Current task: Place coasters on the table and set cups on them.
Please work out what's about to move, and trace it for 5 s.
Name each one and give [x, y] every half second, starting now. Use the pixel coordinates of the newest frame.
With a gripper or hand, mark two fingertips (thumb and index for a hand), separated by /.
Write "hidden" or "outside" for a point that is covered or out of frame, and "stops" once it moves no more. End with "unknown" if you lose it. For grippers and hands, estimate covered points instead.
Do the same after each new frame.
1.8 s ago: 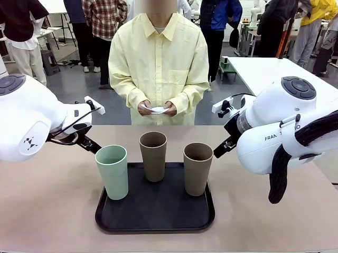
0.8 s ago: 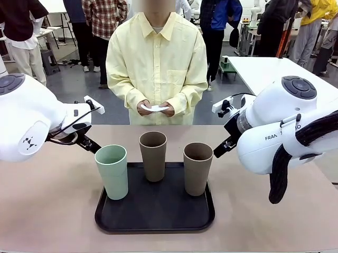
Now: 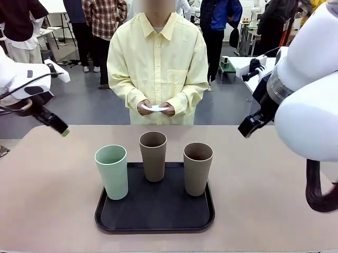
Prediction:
white scalloped coaster: [158, 109] [158, 109] [158, 109] [158, 110] [158, 110] [158, 109] [158, 108] [160, 110] [159, 130] [158, 142] [158, 143]
white scalloped coaster: [155, 108] [154, 108] [154, 108] [154, 109] [154, 109] [154, 109] [154, 108] [153, 103] stops
white scalloped coaster: [152, 108] [151, 108] [151, 108] [150, 109] [150, 109] [151, 109] [151, 108] [151, 102] stops
hand on the left: [151, 107]/[153, 111] [151, 107]/[153, 111] [150, 107]/[152, 111] [149, 108]/[152, 112] [149, 108]/[152, 112] [149, 108]/[152, 112] [149, 106]/[152, 111] [149, 101]/[152, 105] stops
hand on the right: [160, 106]/[160, 111] [161, 106]/[161, 111] [161, 106]/[161, 111] [162, 107]/[162, 112] [164, 108]/[162, 112] [164, 108]/[162, 111] [164, 106]/[162, 110] [168, 109]/[165, 113] [167, 127]/[166, 132] [163, 127]/[164, 132] [161, 110]/[159, 115]
robot's left gripper: [66, 133]/[47, 120] [48, 143]/[28, 128] [49, 137]/[34, 131] [34, 102]/[40, 120] [15, 105]/[22, 129] [10, 108]/[16, 133] stops
robot's right gripper: [270, 120]/[244, 134] [274, 131]/[248, 148] [271, 135]/[247, 138] [277, 131]/[272, 111] [303, 152]/[303, 128] [324, 154]/[326, 129] stops

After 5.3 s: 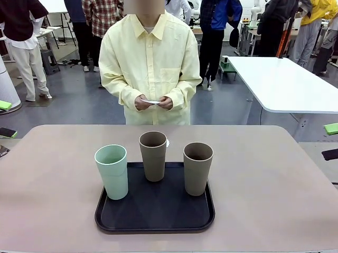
white scalloped coaster: [152, 102] [150, 102] [151, 103] [155, 103] [155, 103] [157, 103] [159, 104] stops
white scalloped coaster: [151, 102] [149, 102] [150, 103] [153, 103] [154, 103] [155, 103] [158, 104] stops
hand on the left: [147, 100]/[152, 104] [146, 100]/[150, 104] [147, 100]/[151, 105] [150, 101]/[154, 105] [151, 101]/[154, 105] [152, 101]/[156, 105] [155, 101]/[159, 106] stops
hand on the right: [160, 100]/[156, 104] [157, 101]/[155, 105] [159, 102]/[155, 105] [162, 102]/[158, 105] [163, 102]/[160, 106] [165, 102]/[162, 106] [167, 102]/[163, 106] [166, 101]/[163, 106] stops
robot's right gripper: [323, 156]/[324, 131] [323, 155]/[324, 131] [286, 119]/[282, 114] [253, 133]/[255, 146] [252, 132]/[252, 147] [247, 122]/[252, 141] [236, 135]/[244, 154] [237, 142]/[245, 160] [230, 148]/[240, 166] [218, 151]/[227, 169] [207, 153]/[215, 171]

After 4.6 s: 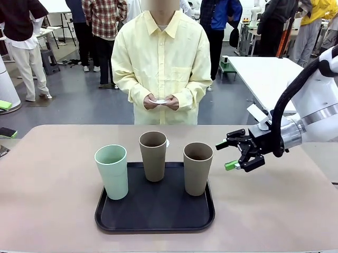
brown cup: [198, 169] [198, 169] [198, 169] [197, 169] [196, 170] [194, 170] [193, 169] [200, 136] [204, 104] [201, 98] [185, 85]
robot's right gripper: [216, 149]/[225, 167] [205, 155]/[214, 173] [201, 159]/[209, 176] [196, 164]/[205, 181] [192, 167]/[202, 184] [190, 176]/[192, 179] [189, 168]/[197, 183] [198, 129]/[203, 141] [200, 108]/[204, 118] [197, 100]/[200, 110] [178, 85]/[178, 92]

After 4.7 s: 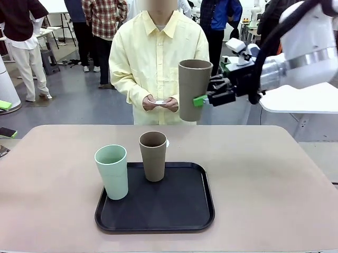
brown cup: [194, 90] [179, 81] [176, 80] [170, 96] [165, 107] [161, 115] [161, 115] [156, 119] [155, 121] [159, 122] [159, 122]
robot's right gripper: [188, 91]/[191, 100] [176, 84]/[175, 89] [176, 83]/[175, 88] [170, 99]/[169, 105] [162, 110]/[161, 118] [160, 116]/[160, 123] [160, 116]/[160, 123] [156, 120]/[156, 128] [155, 123]/[155, 130] [159, 124]/[159, 131] [159, 123]/[159, 130]

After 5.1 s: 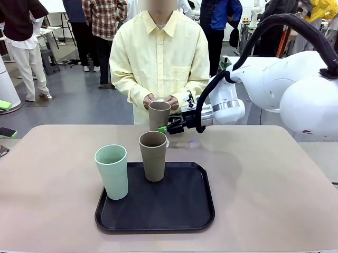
robot's right gripper: [159, 123]/[158, 130] [157, 124]/[156, 131] [155, 123]/[155, 131] [156, 125]/[155, 132] [157, 125]/[156, 133] [157, 126]/[156, 133] [157, 126]/[157, 134] [160, 129]/[159, 138] [166, 129]/[164, 137] [187, 124]/[184, 133] [210, 111]/[201, 118]

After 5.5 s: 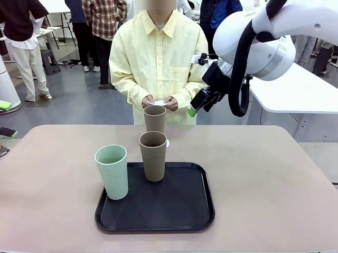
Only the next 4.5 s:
white scalloped coaster: [158, 103] [158, 103] [157, 104] [157, 104] [157, 103] [157, 103] [157, 103] [159, 103] [172, 105] [223, 138]
hand on the right: [165, 102]/[162, 106] [165, 102]/[162, 106] [165, 102]/[162, 106] [165, 102]/[162, 106] [165, 102]/[162, 106] [164, 102]/[162, 106] [164, 101]/[162, 106] [167, 102]/[164, 106] [180, 104]/[175, 108] [227, 133]/[229, 133]
robot's right gripper: [205, 110]/[191, 114] [206, 105]/[191, 109] [208, 107]/[193, 111] [282, 127]/[263, 120] [309, 123]/[303, 108] [329, 120]/outside outside stops

